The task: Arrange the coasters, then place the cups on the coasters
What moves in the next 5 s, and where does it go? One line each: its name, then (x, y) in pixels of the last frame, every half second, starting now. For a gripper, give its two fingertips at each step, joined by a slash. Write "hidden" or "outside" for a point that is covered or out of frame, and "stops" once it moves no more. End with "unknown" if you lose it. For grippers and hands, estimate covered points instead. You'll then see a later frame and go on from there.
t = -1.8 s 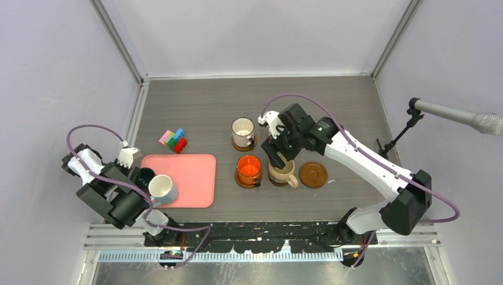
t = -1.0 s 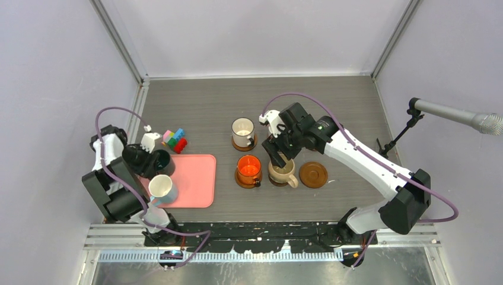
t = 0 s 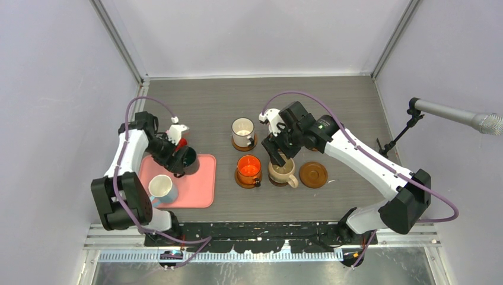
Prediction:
dark green mug: (187, 161) (189, 162) (189, 162) (191, 162) (192, 161) (192, 161) (192, 161) (192, 161) (195, 161) (204, 144) (269, 106)
robot's left gripper: (171, 163)/(183, 172) (176, 172)/(187, 182) (175, 172)/(187, 183) (189, 175)/(199, 186) (197, 156)/(210, 164) (159, 139)/(179, 137) (152, 136)/(173, 130) (149, 134)/(170, 127) (149, 135)/(170, 128) (153, 138)/(174, 133) (171, 141)/(191, 142)
robot's right gripper: (273, 162)/(285, 148) (272, 162)/(284, 148) (272, 162)/(284, 148) (271, 156)/(283, 143) (256, 144)/(270, 134) (209, 171)/(223, 157) (195, 174)/(209, 163) (197, 175)/(206, 168) (204, 172)/(206, 170) (210, 155)/(213, 152) (273, 117)/(276, 115)

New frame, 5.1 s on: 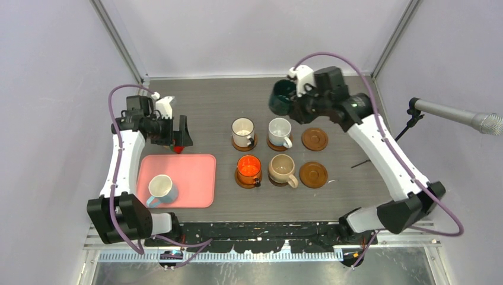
dark green mug: (283, 98) (307, 116) (319, 128) (319, 131) stops
robot's left gripper: (172, 141)/(192, 143) (176, 142)/(196, 145) (174, 142)/(195, 146) (174, 142)/(194, 145) (174, 142)/(194, 145) (173, 143)/(194, 146) (175, 144)/(195, 147) (148, 145)/(167, 146) (119, 181)/(137, 187) (134, 196)/(147, 208) (150, 197)/(159, 207)
robot's right gripper: (290, 116)/(293, 114) (325, 132)/(328, 131) (324, 144)/(327, 143) (323, 145)/(326, 143) (323, 146)/(326, 144) (320, 147)/(327, 143) (320, 145)/(333, 138) (316, 124)/(329, 117) (302, 129)/(314, 122) (298, 131)/(311, 123) (298, 130)/(310, 123)

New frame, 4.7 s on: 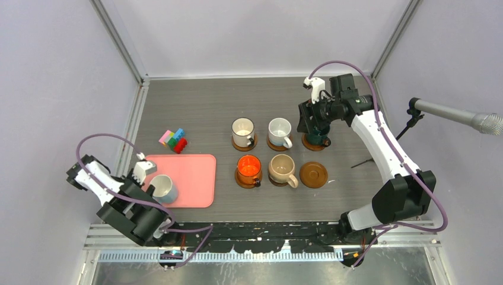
light blue mug: (163, 190) (169, 184) (175, 179) (182, 169) (185, 166) (185, 166) (185, 166) (187, 167) (187, 168) hidden hidden
robot's left gripper: (143, 199)/(154, 211) (152, 194)/(159, 203) (163, 188)/(168, 194) (172, 178)/(178, 183) (170, 179)/(180, 188) (157, 175)/(164, 182) (164, 172)/(171, 178) (169, 172)/(180, 182) (174, 173)/(189, 183) (164, 161)/(183, 171) (139, 153)/(163, 149)
robot's right gripper: (298, 130)/(310, 123) (298, 130)/(310, 123) (298, 130)/(311, 123) (298, 130)/(311, 123) (299, 130)/(311, 123) (299, 131)/(311, 124) (298, 132)/(310, 125) (295, 133)/(307, 127) (284, 138)/(297, 130) (242, 143)/(255, 133) (203, 171)/(216, 159)

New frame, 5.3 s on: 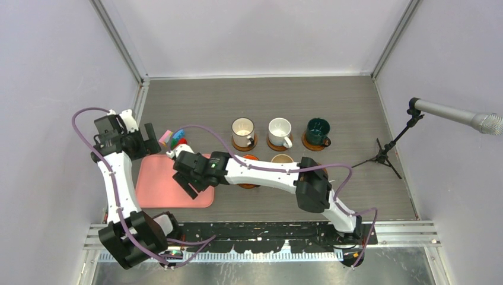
light blue mug: hidden hidden (187, 168) (188, 165) (198, 143) (239, 105) (303, 119) (313, 148) (315, 159) stops
robot's left gripper: (136, 155)/(159, 148) (128, 153)/(152, 144) (129, 154)/(153, 145) (130, 154)/(153, 145) (139, 152)/(160, 144) (153, 151)/(172, 145) (160, 150)/(180, 147) stops
robot's right gripper: (192, 190)/(206, 177) (189, 183)/(200, 174) (194, 178)/(197, 175) (196, 176)/(199, 174) (206, 155)/(209, 153) (244, 119)/(248, 116) (306, 132)/(310, 130) (322, 162)/(325, 160) (322, 170)/(326, 168) stops

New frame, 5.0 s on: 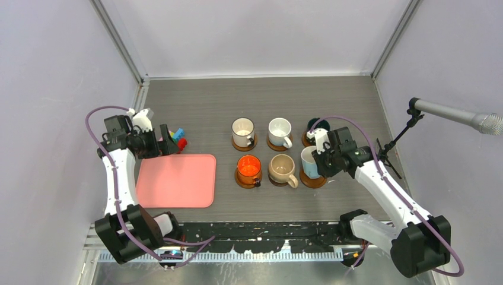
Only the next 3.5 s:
robot's left gripper: (159, 152)/(179, 149) (158, 152)/(178, 149) (157, 153)/(178, 149) (158, 153)/(178, 149) (158, 153)/(178, 149) (157, 151)/(177, 148) (161, 141)/(182, 141) (175, 127)/(196, 133)
robot's right gripper: (319, 172)/(322, 170) (318, 175)/(325, 170) (321, 180)/(328, 174) (324, 184)/(331, 177) (328, 183)/(336, 176) (325, 180)/(339, 167) (318, 162)/(334, 150) (309, 145)/(326, 135)

